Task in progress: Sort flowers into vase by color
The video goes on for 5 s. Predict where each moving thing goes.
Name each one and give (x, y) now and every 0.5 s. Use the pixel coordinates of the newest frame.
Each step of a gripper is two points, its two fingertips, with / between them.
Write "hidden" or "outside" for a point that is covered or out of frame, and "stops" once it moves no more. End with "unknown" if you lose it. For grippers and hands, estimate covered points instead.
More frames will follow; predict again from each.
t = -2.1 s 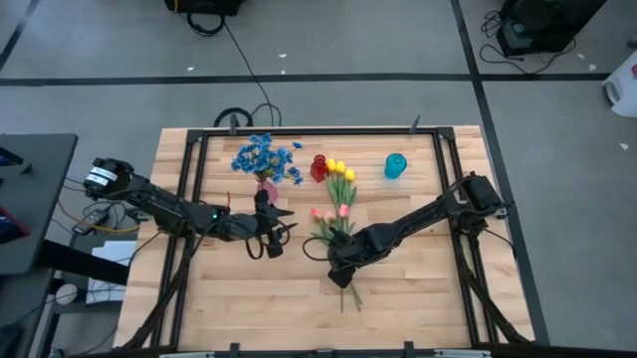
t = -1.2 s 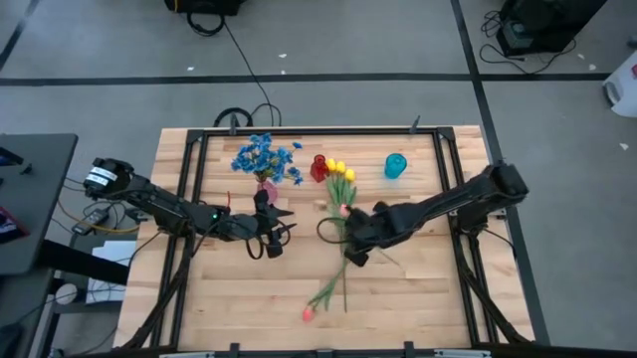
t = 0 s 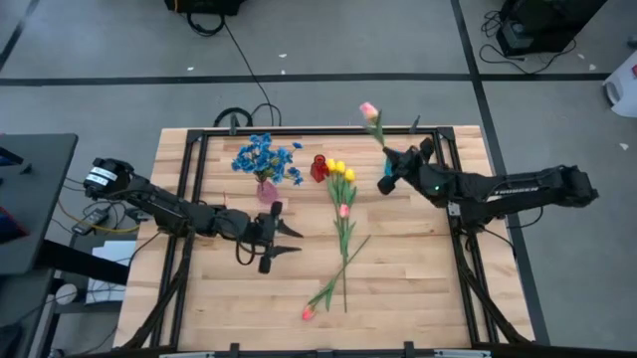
pale pink tulip: (380, 137) (388, 125) (370, 127) (349, 131) (329, 134) (314, 145) (308, 159) (319, 167) stops
robot's right gripper: (384, 148)/(384, 148) (392, 135)/(392, 135) (365, 144)/(365, 144) (336, 144)/(336, 144) (324, 140)/(324, 140) (319, 152)/(320, 150) (321, 159)/(326, 151) (335, 220)/(336, 212) (337, 274)/(335, 266) (338, 284)/(336, 276) (340, 281)/(337, 273)

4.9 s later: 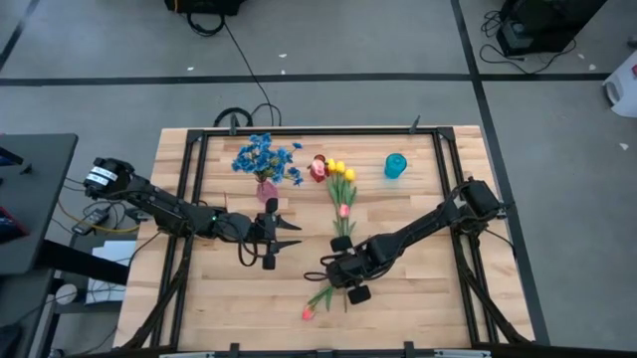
coral pink tulip: (332, 285) (340, 257) (347, 228) (352, 196) (345, 152) (337, 107) (326, 117) (320, 123) (318, 127) (313, 131) (306, 134)
robot's right gripper: (339, 280)/(336, 272) (340, 276)/(338, 272) (344, 251)/(344, 251) (368, 202)/(368, 202) (348, 150)/(349, 150) (332, 124)/(332, 124) (321, 130)/(322, 129) (322, 130)/(322, 129) (319, 132)/(320, 132) (316, 143)/(316, 143) (314, 148)/(317, 143)

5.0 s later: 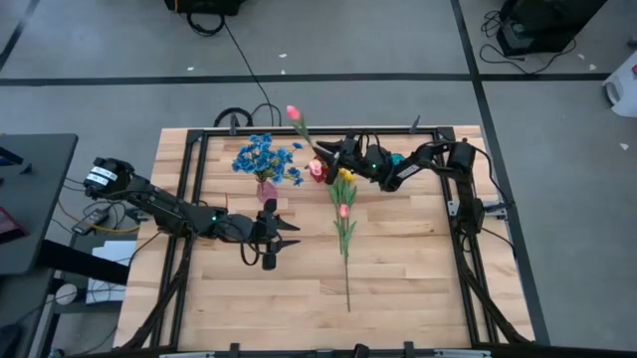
pink tulip: (345, 249) (345, 249) (345, 249) (345, 249) (347, 245) (352, 237) (351, 214) (340, 171) (329, 127) (322, 126) (315, 125)
robot's left gripper: (300, 229)/(300, 241) (300, 230)/(300, 241) (302, 227)/(302, 239) (302, 227)/(302, 239) (302, 227)/(302, 239) (301, 228)/(301, 240) (301, 228)/(301, 240) (301, 229)/(301, 240) (299, 253)/(295, 264) stops
robot's right gripper: (314, 148)/(317, 143) (329, 173)/(333, 166) (342, 234)/(346, 228) (344, 256)/(349, 250) (342, 251)/(347, 245) (345, 243)/(345, 243) (364, 226)/(364, 226) (367, 177)/(367, 177) (330, 132)/(330, 132) (315, 128)/(315, 128) (314, 130)/(314, 129)

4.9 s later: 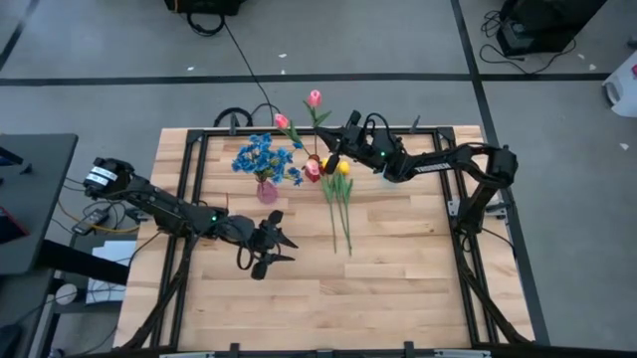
pale pink tulip: (313, 168) (312, 168) (312, 168) (312, 168) (312, 168) (312, 168) (312, 168) (312, 168) (310, 168) (303, 170) (297, 171)
coral pink tulip: (296, 138) (296, 138) (296, 138) (296, 138) (296, 138) (296, 138) (296, 138) (296, 138) (294, 139) (288, 141) (282, 143)
pink tulip: (317, 124) (311, 129) (306, 134) (303, 137) (303, 137) (303, 137) (303, 137) (303, 137) (301, 137) (294, 139) (288, 140)
yellow tulip: (345, 201) (345, 201) (345, 201) (345, 201) (345, 201) (345, 201) (345, 201) (346, 201) (348, 199) (358, 189) (367, 178)
robot's right gripper: (315, 128)/(315, 128) (309, 141)/(309, 140) (310, 148)/(313, 142) (332, 168)/(338, 162) (345, 196)/(350, 192) (346, 202)/(350, 197) (341, 206)/(346, 201) (344, 205)/(349, 200) (345, 208)/(350, 204) (350, 203)/(351, 203) (369, 190)/(369, 189)

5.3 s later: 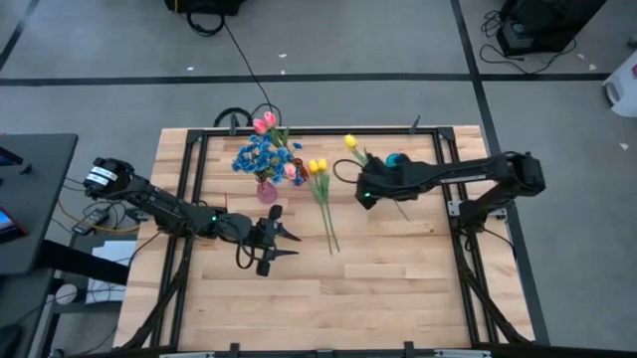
yellow tulip: (373, 172) (388, 127) (383, 121) (392, 118) (391, 128) (385, 138) (379, 146) (373, 152) (365, 154) (359, 157) (371, 166)
teal glass vase: (395, 166) (395, 166) (395, 166) (395, 166) (394, 167) (390, 176) (384, 184) (378, 193) (373, 195) stops
robot's right gripper: (376, 177)/(376, 177) (392, 144)/(393, 144) (384, 130)/(384, 130) (392, 126)/(392, 125) (392, 139)/(392, 139) (388, 148)/(388, 147) (379, 157)/(380, 156) (374, 163)/(374, 163) (366, 164)/(366, 163) (357, 167)/(357, 166) (373, 177)/(373, 176)

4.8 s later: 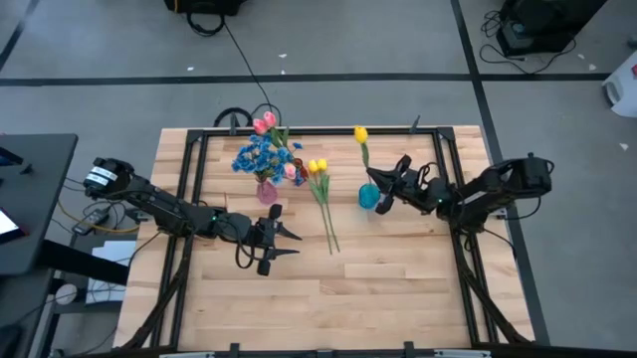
yellow tulip: (366, 158) (378, 178) (387, 186) (388, 189) (377, 187) (369, 185) (365, 185) (362, 183) (359, 177) (357, 171) (355, 167)
teal glass vase: (369, 197) (369, 197) (369, 197) (369, 197) (369, 197) (369, 197) (369, 197) (369, 196) (366, 191) (363, 185) (360, 180)
robot's right gripper: (367, 169)/(367, 169) (373, 184)/(375, 180) (371, 189)/(373, 183) (367, 190)/(370, 185) (358, 190)/(362, 184) (352, 184)/(356, 178) (358, 191)/(361, 184) (372, 204)/(378, 193) (366, 224)/(371, 213) (366, 210)/(372, 200) (358, 200)/(364, 191)

